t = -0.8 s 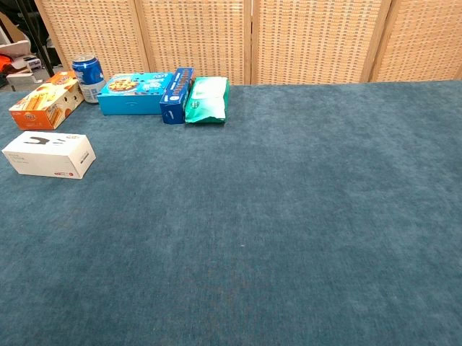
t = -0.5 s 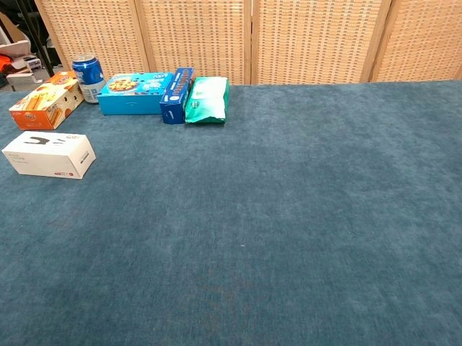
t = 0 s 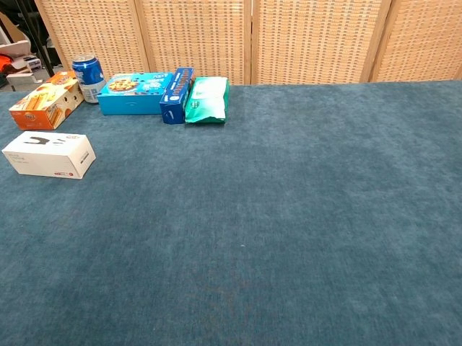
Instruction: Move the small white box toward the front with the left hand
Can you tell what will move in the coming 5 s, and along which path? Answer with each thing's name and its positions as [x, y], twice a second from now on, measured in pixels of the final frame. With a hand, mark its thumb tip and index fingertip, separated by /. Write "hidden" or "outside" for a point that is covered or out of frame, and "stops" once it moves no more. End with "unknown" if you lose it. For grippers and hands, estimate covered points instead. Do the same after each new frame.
small white box: [50, 154] [50, 154] [47, 157] [41, 157] [25, 154] [9, 183] [11, 192] [25, 180] [26, 179] [24, 175] [10, 181]
left hand: outside [13, 154]/[47, 87] [27, 160]/[54, 115] [35, 163]/[57, 135] [15, 159]/[40, 130] [6, 187]/[31, 163] [5, 182]/[41, 151] [7, 162]/[49, 118] [6, 178]/[41, 132] [10, 182]/[45, 142] [0, 187]/[20, 161]

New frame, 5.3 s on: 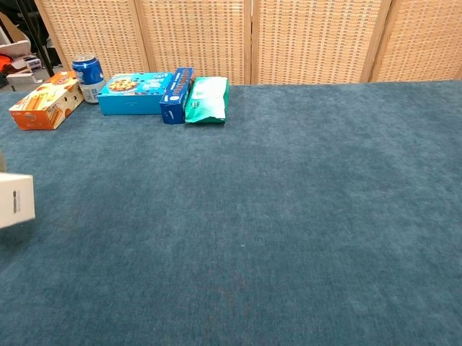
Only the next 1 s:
small white box: [0, 196] [11, 200] [17, 196]
left hand: [0, 202]/[2, 177] [0, 195]/[28, 163] outside

